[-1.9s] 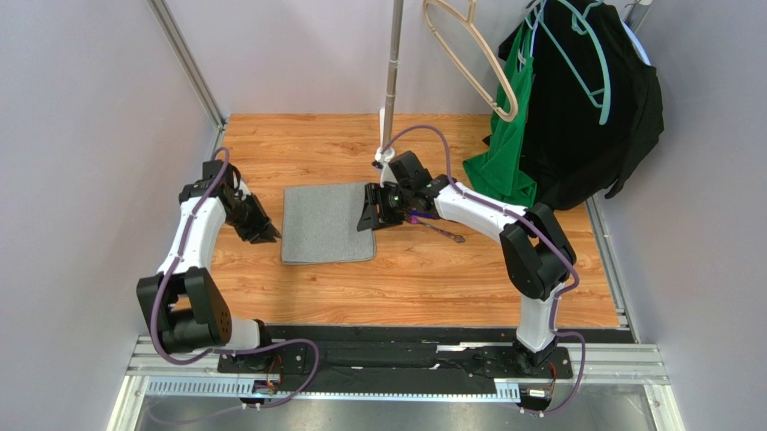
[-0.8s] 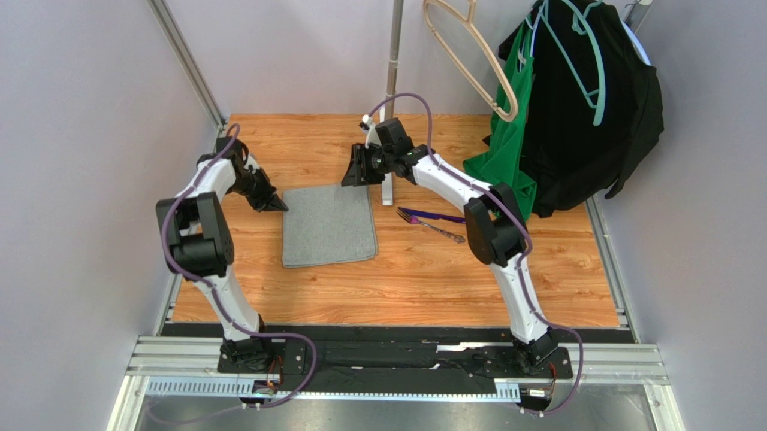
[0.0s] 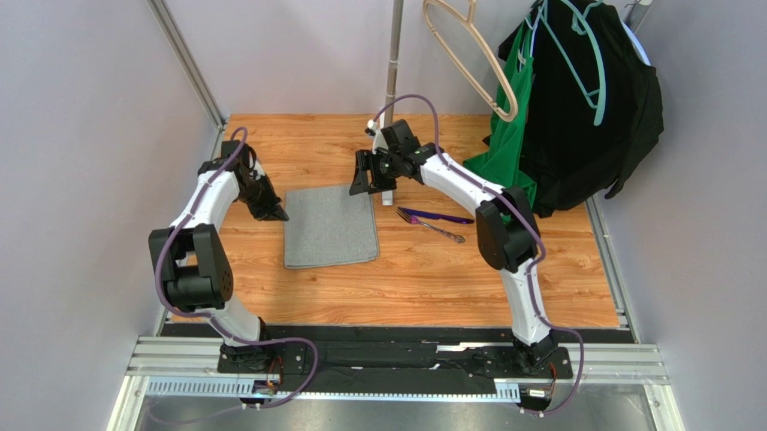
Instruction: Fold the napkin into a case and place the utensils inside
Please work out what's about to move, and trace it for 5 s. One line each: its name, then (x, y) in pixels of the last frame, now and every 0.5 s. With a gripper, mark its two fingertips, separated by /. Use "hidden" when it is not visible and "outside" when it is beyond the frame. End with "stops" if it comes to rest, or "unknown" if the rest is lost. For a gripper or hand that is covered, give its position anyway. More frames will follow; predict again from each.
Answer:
robot's left gripper: (286, 218)/(286, 218) (293, 260)/(293, 260) (295, 249)/(295, 249) (298, 250)/(298, 250) (297, 251)/(297, 251) (290, 238)/(290, 238) (288, 226)/(288, 226) (283, 234)/(283, 234) (282, 238)/(282, 238) (283, 236)/(283, 236) (292, 243)/(292, 243)
robot's right gripper: (351, 194)/(368, 193) (356, 243)/(370, 241) (377, 243)/(388, 244) (377, 249)/(382, 250) (377, 252)/(381, 252) (360, 237)/(360, 237) (320, 218)/(320, 218) (302, 204)/(302, 204) (293, 195)/(293, 195) (292, 196)/(294, 197) (310, 205)/(319, 208)

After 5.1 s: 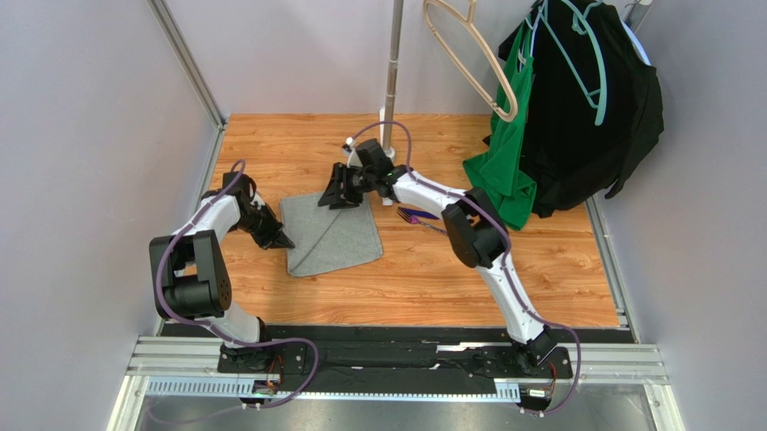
robot's left gripper: (293, 245)/(293, 245) (295, 262)/(295, 262) (293, 260)/(293, 260) (284, 269)/(284, 269) (289, 271)/(289, 271) (290, 281)/(290, 281) (296, 255)/(296, 255) (299, 269)/(301, 267) (268, 216)/(276, 209) (270, 219)/(277, 213) (262, 230)/(267, 226)
robot's right gripper: (321, 203)/(331, 205) (344, 188)/(349, 190) (343, 192)/(348, 193) (343, 193)/(348, 195) (342, 194)/(346, 195) (340, 194)/(345, 196) (341, 194)/(345, 196) (331, 181)/(335, 182) (335, 185)/(346, 187) (338, 255)/(350, 252) (351, 247)/(361, 243)

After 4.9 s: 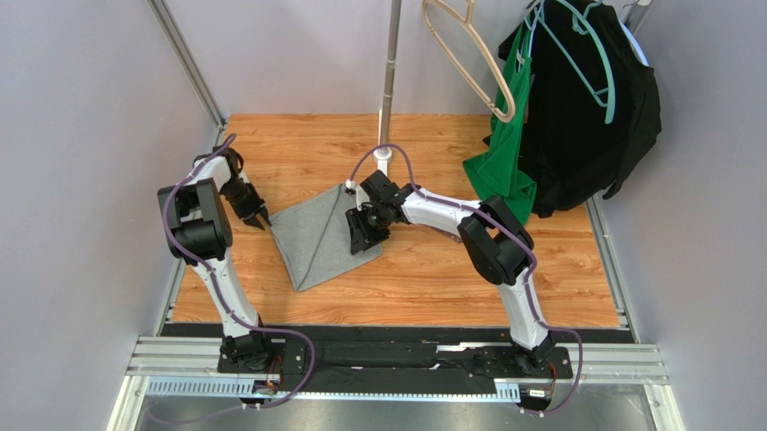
robot's left gripper: (264, 228)/(269, 225) (258, 232)/(265, 225) (259, 235)/(265, 228) (257, 243)/(264, 236) (258, 247)/(264, 241) (262, 259)/(267, 251) (257, 250)/(261, 244) stops
robot's right gripper: (353, 252)/(364, 248) (345, 230)/(363, 220) (313, 276)/(331, 254) (310, 286)/(327, 261) (322, 275)/(342, 257) (333, 258)/(354, 247) (308, 275)/(319, 257) (323, 274)/(331, 255) (329, 278)/(337, 261) (321, 276)/(329, 256) (324, 277)/(329, 264)

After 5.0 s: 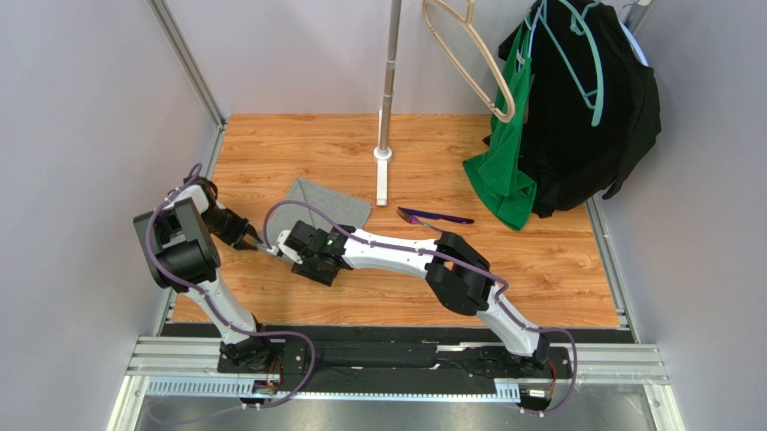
gray cloth napkin: (316, 229) (316, 229) (316, 229) (315, 229) (314, 229) (301, 230) (247, 261) (220, 257) (283, 247) (301, 242) (302, 242)
robot's left gripper: (256, 248)/(260, 242) (255, 247)/(260, 240) (250, 243)/(255, 235) (252, 246)/(258, 238) (253, 245)/(255, 242) (248, 231)/(248, 231) (201, 226)/(201, 226) (224, 183)/(224, 183) (313, 199)/(313, 199) (290, 186)/(313, 181) (287, 249)/(309, 248)
robot's right gripper: (325, 278)/(330, 265) (324, 277)/(327, 269) (324, 272)/(324, 272) (321, 274)/(321, 274) (319, 276)/(319, 276) (309, 277)/(309, 276) (255, 296)/(255, 296) (261, 271)/(261, 271) (330, 270)/(330, 270) (344, 269)/(354, 268) (346, 228)/(359, 225)

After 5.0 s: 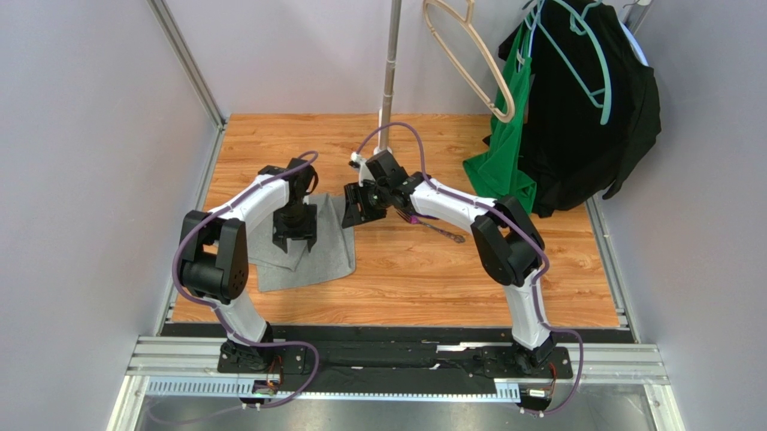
robot's left gripper: (288, 250)/(309, 249) (282, 263)/(301, 263) (292, 267)/(292, 267) (334, 258)/(334, 258) (348, 264)/(348, 264) (355, 269)/(355, 269) (344, 223)/(355, 222) (333, 201)/(343, 201) (334, 197)/(342, 197) stops
robot's right gripper: (344, 226)/(357, 223) (346, 237)/(355, 236) (354, 246)/(355, 246) (354, 248)/(355, 248) (355, 248)/(355, 248) (356, 248)/(356, 248) (363, 248)/(369, 247) (364, 253)/(371, 253) (360, 238)/(364, 238) (355, 210)/(357, 210) (352, 206)/(352, 206)

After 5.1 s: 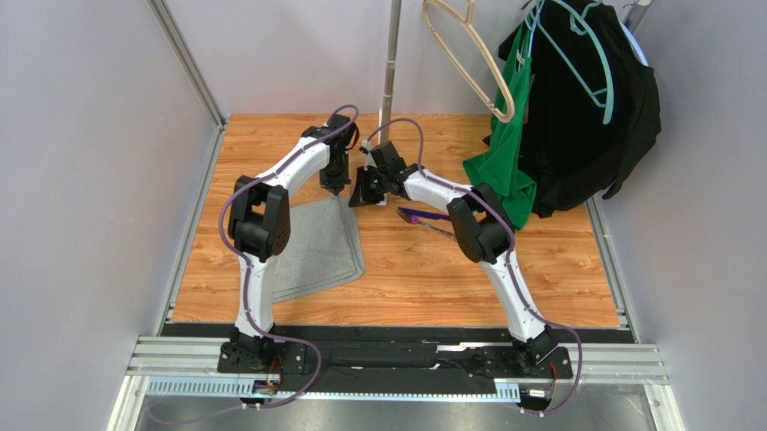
gray cloth napkin: (312, 249) (313, 245) (313, 247) (313, 246) (315, 244) (318, 240) (320, 238) (321, 237) (323, 235) stops
robot's left gripper: (338, 193)/(338, 193) (345, 193)/(345, 193) (338, 199)/(338, 199) (338, 195)/(338, 195) (346, 189)/(346, 189) (353, 189)/(353, 189) (357, 187)/(357, 187) (361, 187)/(361, 187) (367, 189)/(367, 189) (360, 195)/(367, 194) (358, 237)/(358, 237)
robot's right gripper: (351, 205)/(351, 205) (350, 204)/(350, 204) (355, 203)/(355, 203) (348, 200)/(348, 200) (349, 204)/(349, 204) (350, 203)/(350, 203) (361, 198)/(361, 198) (360, 202)/(360, 202) (366, 200)/(366, 200) (380, 204)/(381, 204) (376, 249)/(376, 249)

